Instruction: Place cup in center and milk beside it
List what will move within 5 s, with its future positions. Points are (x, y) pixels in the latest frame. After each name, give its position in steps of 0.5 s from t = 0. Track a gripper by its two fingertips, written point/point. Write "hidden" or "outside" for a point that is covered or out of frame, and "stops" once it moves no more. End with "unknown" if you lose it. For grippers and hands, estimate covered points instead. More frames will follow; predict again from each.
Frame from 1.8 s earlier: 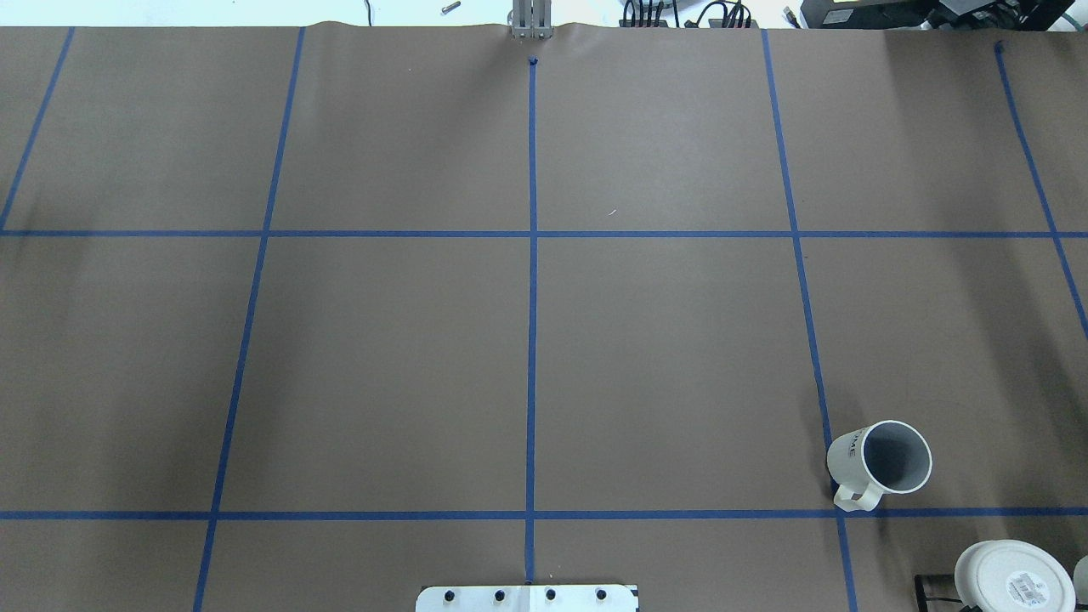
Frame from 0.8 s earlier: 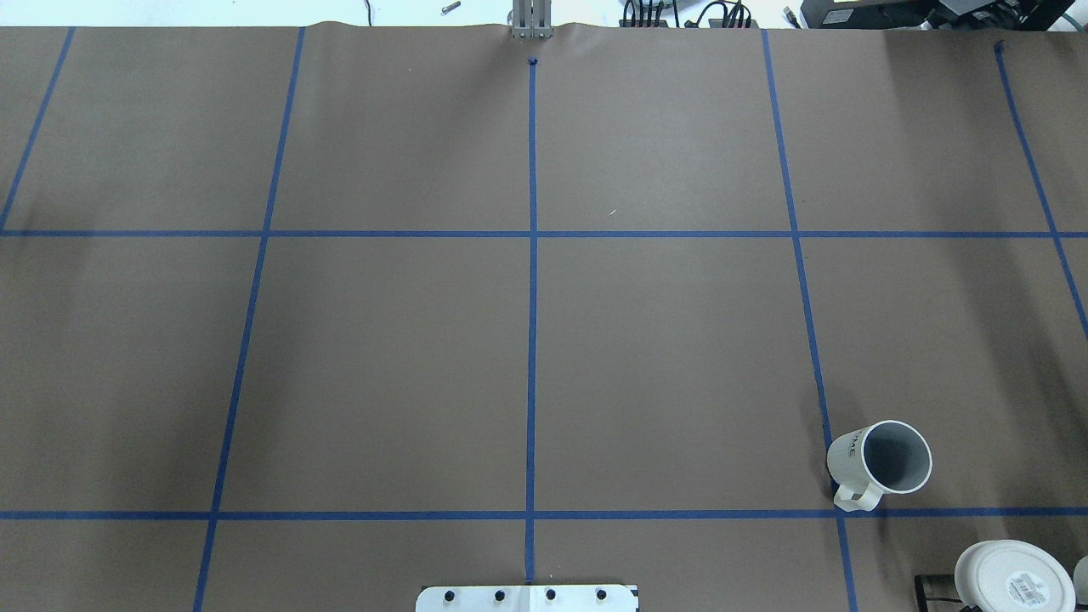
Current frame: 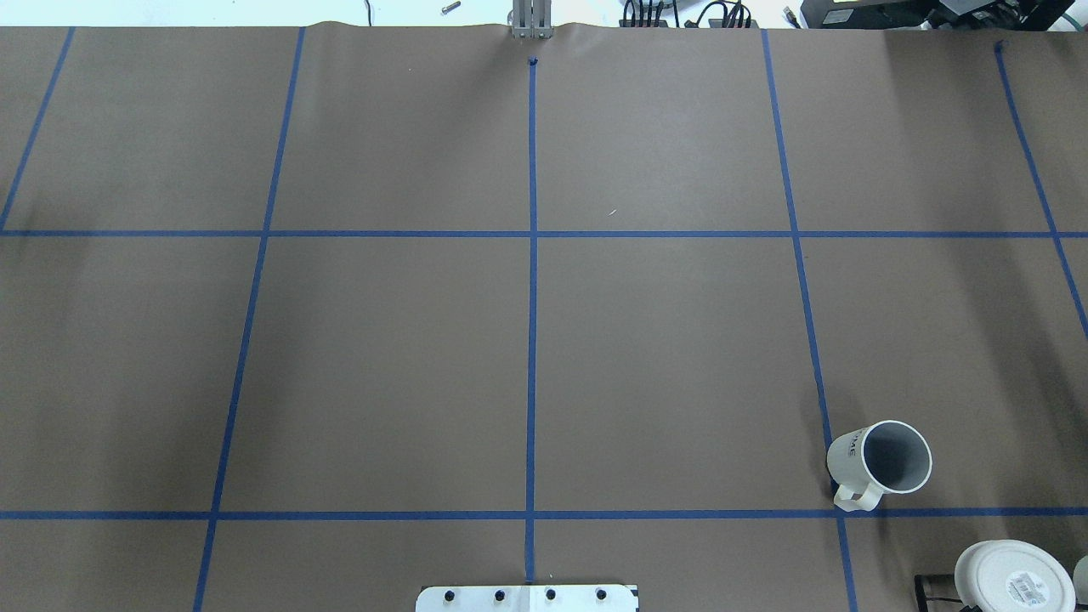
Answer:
white mug: (879, 462) (879, 462) (879, 462) (879, 462) (879, 462) (879, 462) (879, 462) (879, 462) (875, 453) (851, 406) (740, 273)
robot's right gripper: outside outside (1005, 199)/(1067, 196) (919, 277)/(962, 265) (911, 355)/(961, 332) (907, 401)/(956, 375) (901, 450)/(947, 419) (894, 463)/(933, 433) (901, 453)/(905, 450) (881, 396)/(882, 395) (774, 274)/(777, 274)

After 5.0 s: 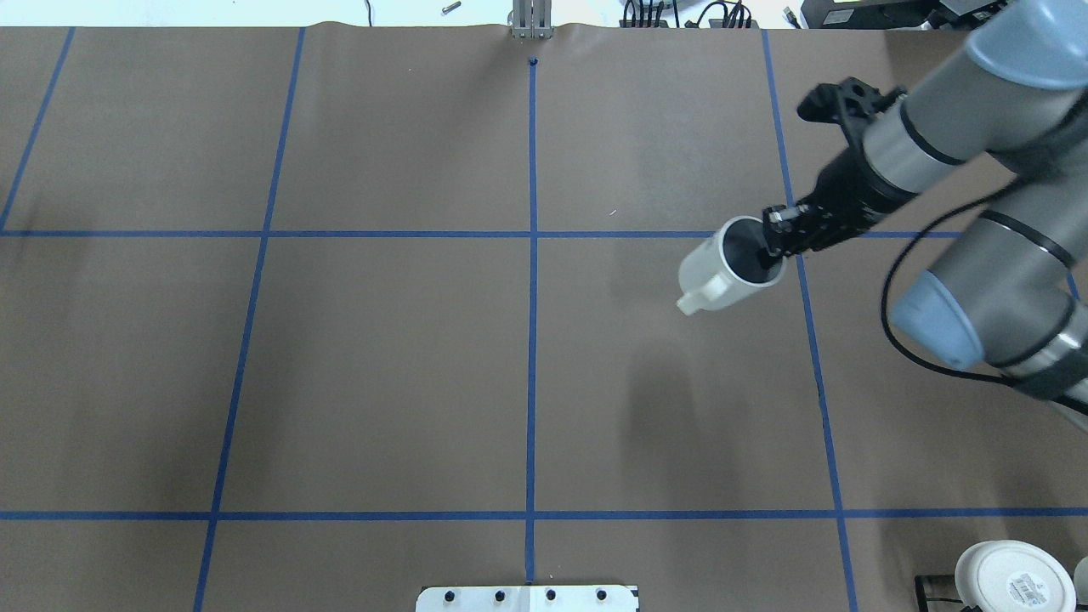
white mug: (731, 264) (584, 218) (546, 219) stops
robot's right gripper: (763, 267)/(766, 267) (609, 213)/(612, 213) (575, 213)/(578, 213) (566, 213)/(572, 213) (566, 167)/(625, 164) (613, 130)/(679, 131) (622, 132)/(689, 134) (623, 135)/(689, 136) (622, 140)/(689, 141) (626, 147)/(692, 147) (632, 153)/(698, 153)

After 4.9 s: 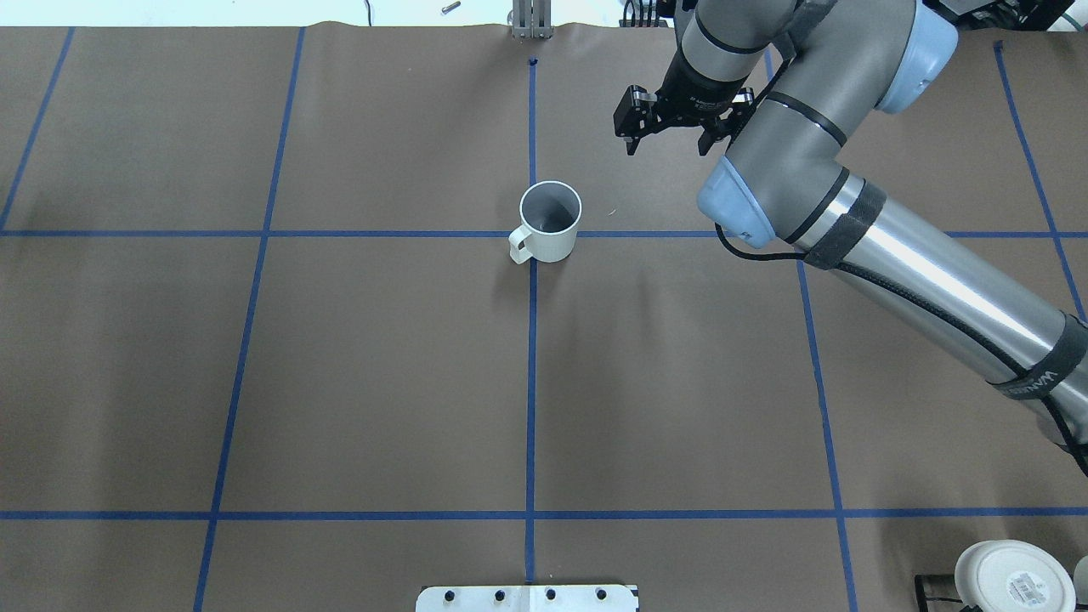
blue and white milk carton: hidden hidden hidden hidden hidden hidden hidden (202, 141) (379, 159) (446, 182) (476, 205)
robot's left gripper: outside outside outside outside outside outside outside (161, 106)/(200, 103) (349, 128)/(384, 121) (427, 153)/(460, 147) (456, 179)/(488, 175)
robot's right gripper: (631, 152)/(696, 152) (633, 154)/(699, 153) (635, 154)/(700, 154) (637, 156)/(702, 156) (639, 158)/(704, 157) (642, 160)/(707, 160) (656, 168)/(723, 168) (689, 159)/(756, 161) (811, 129)/(877, 131) (946, 137)/(1013, 136) (993, 150)/(1060, 147)

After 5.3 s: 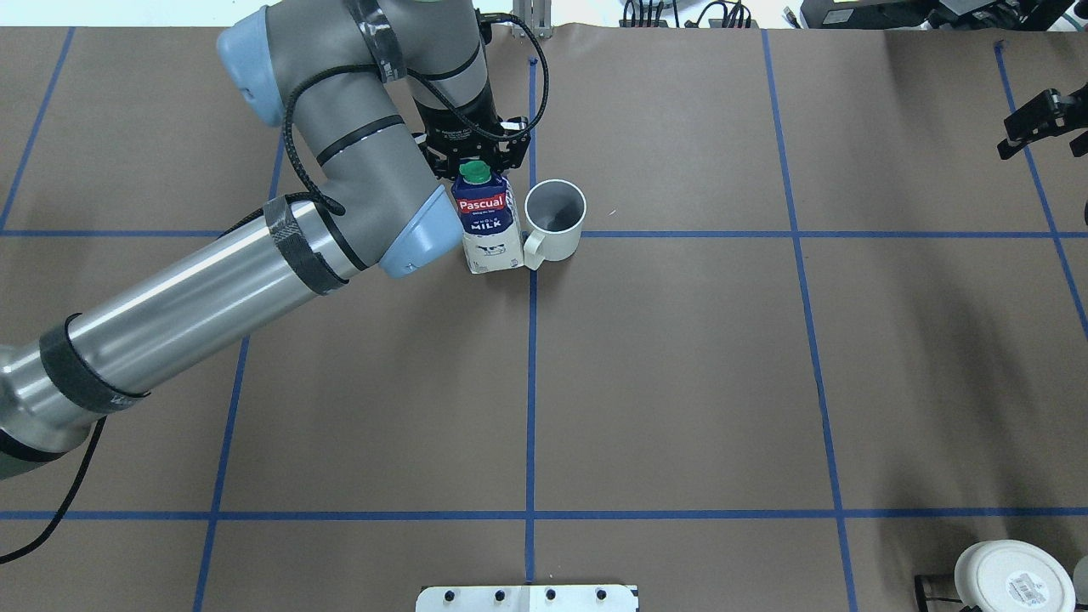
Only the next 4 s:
robot's left gripper: (465, 187)/(497, 183) (443, 171)/(510, 161) (302, 135)/(378, 128) (31, 106)/(111, 116) outside outside outside outside outside
robot's right gripper: (1003, 153)/(1070, 150) (1017, 154)/(1084, 153) (1052, 161)/outside outside outside outside outside outside outside

